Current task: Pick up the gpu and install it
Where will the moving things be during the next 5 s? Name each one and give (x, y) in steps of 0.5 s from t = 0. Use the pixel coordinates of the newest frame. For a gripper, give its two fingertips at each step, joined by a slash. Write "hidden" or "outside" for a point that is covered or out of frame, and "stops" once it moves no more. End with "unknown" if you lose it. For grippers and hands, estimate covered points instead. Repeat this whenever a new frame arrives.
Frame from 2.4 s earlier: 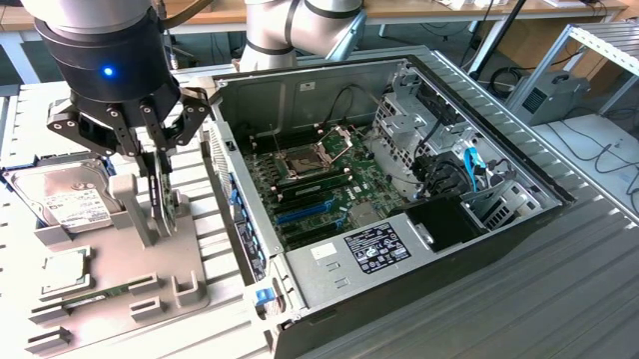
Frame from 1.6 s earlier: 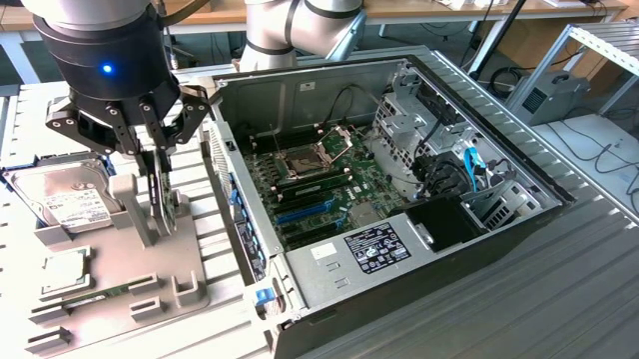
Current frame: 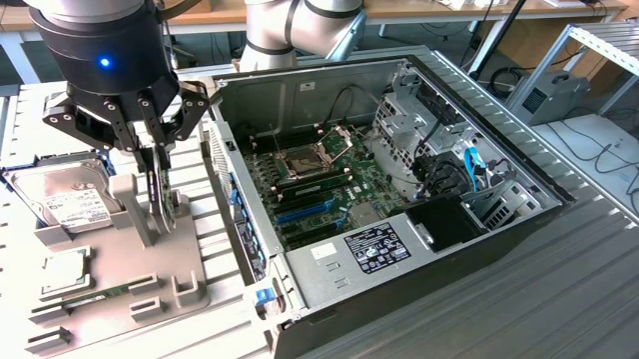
gripper: (165, 164)/(149, 167) (165, 163)/(148, 166) (166, 168)/(149, 171) (168, 177)/(151, 180) (168, 177)/(151, 180) (166, 170)/(150, 173) (166, 170)/(150, 173) (166, 169)/(149, 171) (165, 167)/(148, 170) stops

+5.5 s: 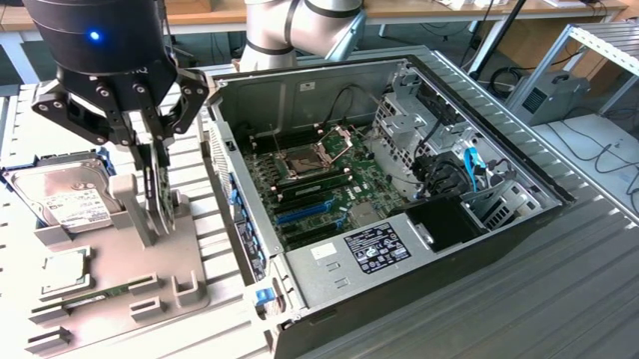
graphics card: (157, 182) (156, 181) (155, 179) (154, 177) (153, 174) (151, 169) (150, 165) (148, 160) (151, 154) (163, 146) (176, 139)
gripper: (163, 162)/(147, 165) (163, 160)/(146, 163) (163, 159)/(145, 161) (162, 156)/(144, 159) (161, 154)/(144, 157) (160, 151)/(142, 153) (159, 148)/(141, 151) (158, 144)/(140, 147) (154, 129)/(135, 132) (154, 124)/(135, 127) (177, 122)/(158, 124)

